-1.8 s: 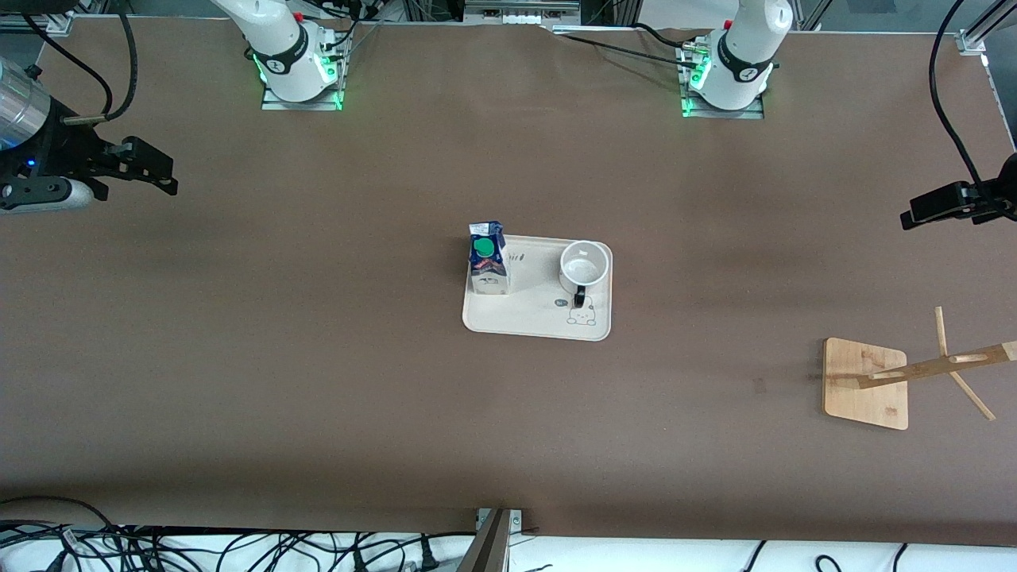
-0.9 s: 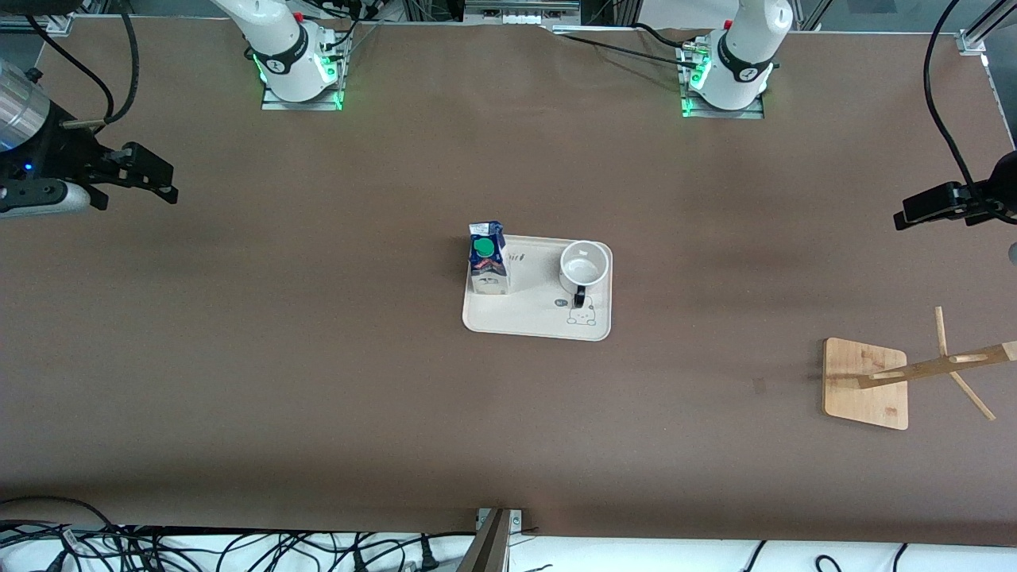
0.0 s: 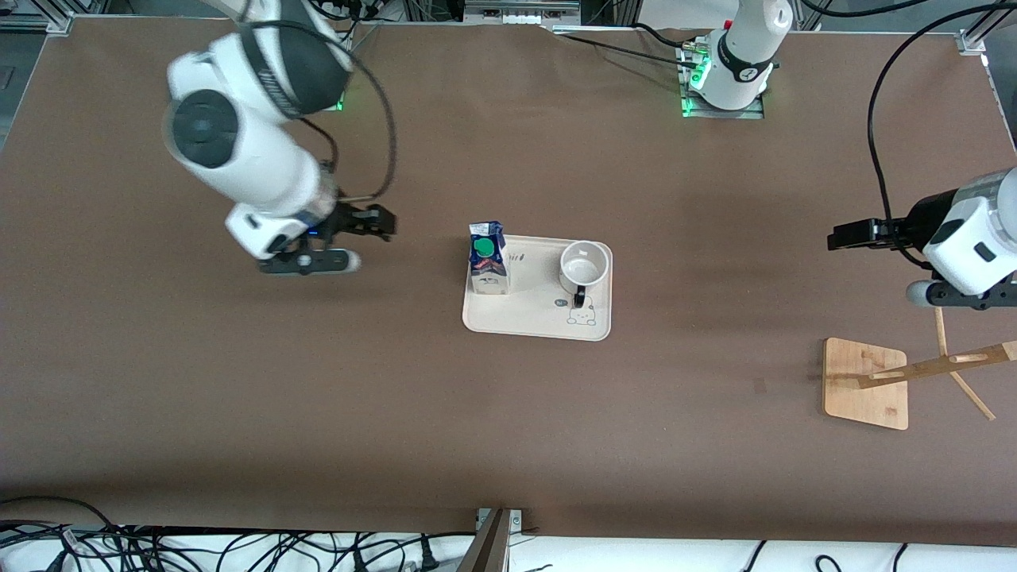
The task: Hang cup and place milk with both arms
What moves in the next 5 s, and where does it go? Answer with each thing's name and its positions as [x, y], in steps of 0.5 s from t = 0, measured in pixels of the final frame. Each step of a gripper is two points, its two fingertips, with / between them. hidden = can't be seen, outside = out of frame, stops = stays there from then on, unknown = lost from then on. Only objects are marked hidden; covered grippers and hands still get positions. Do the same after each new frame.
blue and white milk carton: [488, 259] [488, 259] [488, 259] [481, 262] [431, 272] [327, 287] [297, 285] [285, 283] stops
robot's left gripper: [832, 242]/[890, 243] [816, 264]/[870, 264] [810, 279]/[864, 278] [817, 290]/[872, 289] [797, 286]/[850, 286] [734, 288]/[786, 293] [672, 297]/[721, 305] [596, 297]/[642, 304] [578, 292]/[624, 297] [551, 267]/[597, 271] [554, 234]/[602, 239]
robot's right gripper: [330, 237]/[382, 235] [435, 243]/[482, 249] [466, 235]/[511, 241] [474, 244]/[497, 247] [425, 250]/[447, 252] [302, 275]/[323, 272] [262, 274]/[283, 270] [260, 271]/[288, 266] [238, 274]/[285, 266] [178, 242]/[233, 232] [132, 200]/[192, 191]

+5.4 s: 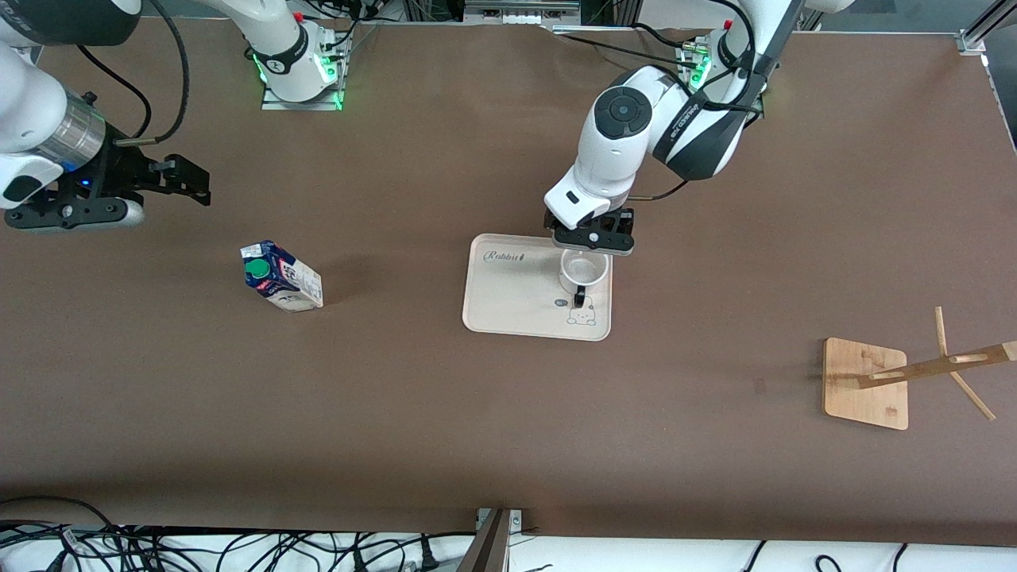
white smiley mug: [583, 268] [584, 268] [585, 268] [583, 272] [584, 280] [635, 288] [747, 309] [782, 315] [833, 309] [864, 312] [892, 317]
robot's left gripper: [560, 236]/[606, 242] [547, 243]/[589, 248] [541, 243]/[582, 249] [547, 252]/[565, 255] [564, 276]/[567, 276] [589, 269]/[592, 269] [713, 290]/[717, 290] [763, 301]/[767, 301] [811, 290]/[815, 290] [866, 288]/[870, 288] [907, 287]/[911, 287]
robot's right gripper: [145, 204]/[205, 200] [139, 205]/[201, 202] [131, 207]/[192, 204] [129, 213]/[190, 209] [126, 219]/[188, 216] stops

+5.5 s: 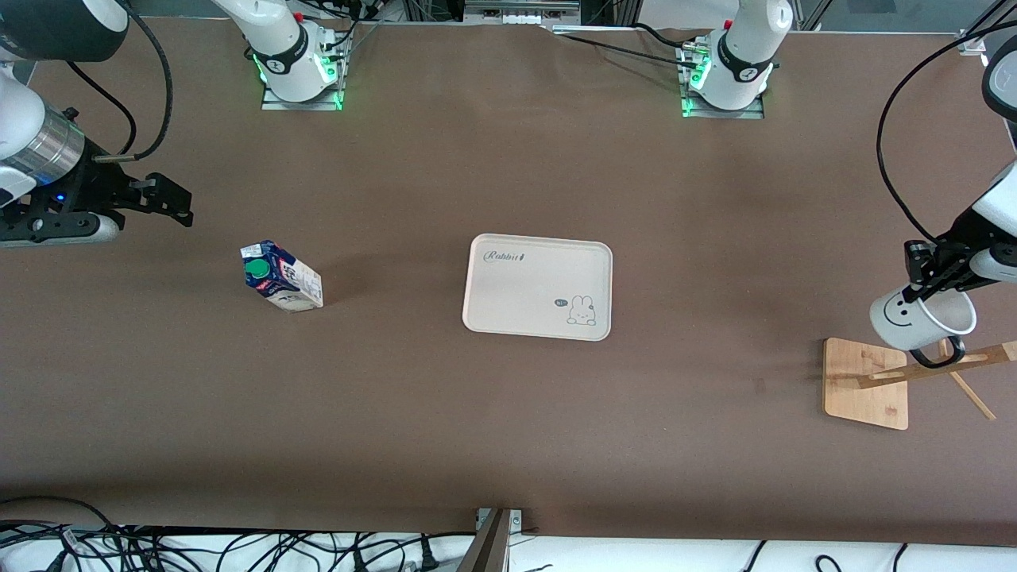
white smiley mug: [922, 321] [928, 328] [928, 334] [944, 334] [944, 372] [937, 374] [935, 374] [934, 373] [931, 369] stops
robot's left gripper: [908, 299]/[912, 300] [914, 306]/[918, 307] [914, 313]/[918, 313] [933, 312]/[938, 313] [925, 307]/[950, 312] [905, 253]/[962, 270] [887, 232]/[946, 239] [907, 177]/[972, 186] [869, 174]/[939, 185] [864, 176]/[931, 179] [890, 177]/[956, 182]

